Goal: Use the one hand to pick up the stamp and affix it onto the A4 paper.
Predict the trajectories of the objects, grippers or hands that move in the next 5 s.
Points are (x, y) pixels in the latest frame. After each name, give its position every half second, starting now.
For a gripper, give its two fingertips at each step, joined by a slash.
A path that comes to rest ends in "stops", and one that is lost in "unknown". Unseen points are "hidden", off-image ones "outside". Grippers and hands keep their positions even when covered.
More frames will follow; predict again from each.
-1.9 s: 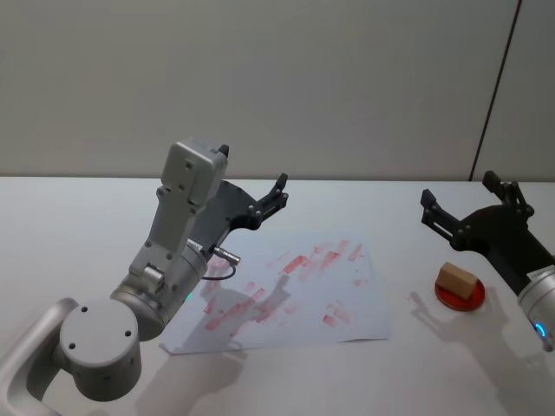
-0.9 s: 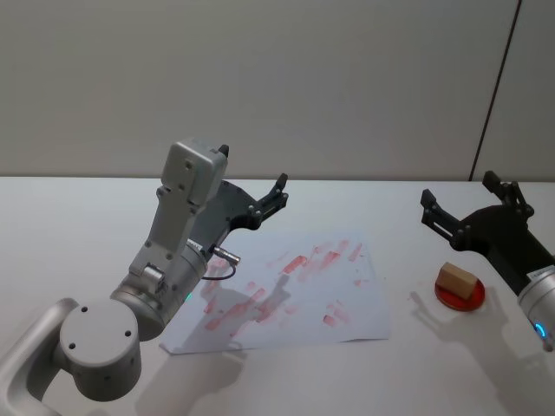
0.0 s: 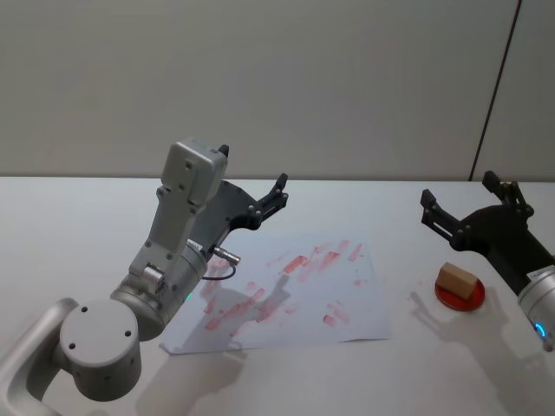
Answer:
wooden stamp block: (457, 281) (457, 281) (457, 281) (457, 281) (457, 281) (457, 281) (461, 279) (465, 277) (454, 259) (414, 244) (362, 238)
robot's right gripper: (424, 200)/(481, 181) (429, 214)/(486, 195) (458, 260)/(514, 239) (459, 277)/(511, 254) (445, 289)/(494, 266) (438, 290)/(485, 268) (443, 285)/(472, 271) (453, 281)/(463, 276) (447, 268)/(457, 263) (400, 233)/(410, 228) (346, 238)/(355, 232)

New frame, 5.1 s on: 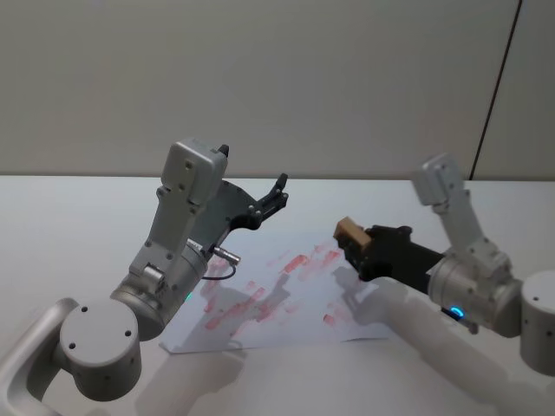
wooden stamp block: (351, 237) (324, 267) (316, 283) (330, 261) (344, 239) (372, 222) (447, 226) (466, 240) (485, 253) (487, 263) (478, 271)
robot's right gripper: (338, 244)/(347, 237) (314, 276)/(322, 267) (307, 291)/(314, 283) (308, 294)/(316, 286) (310, 264)/(319, 256) (365, 223)/(375, 217) (449, 232)/(460, 227) (478, 245)/(489, 240) (481, 258)/(493, 253) (473, 267)/(484, 263) (458, 269)/(483, 259)

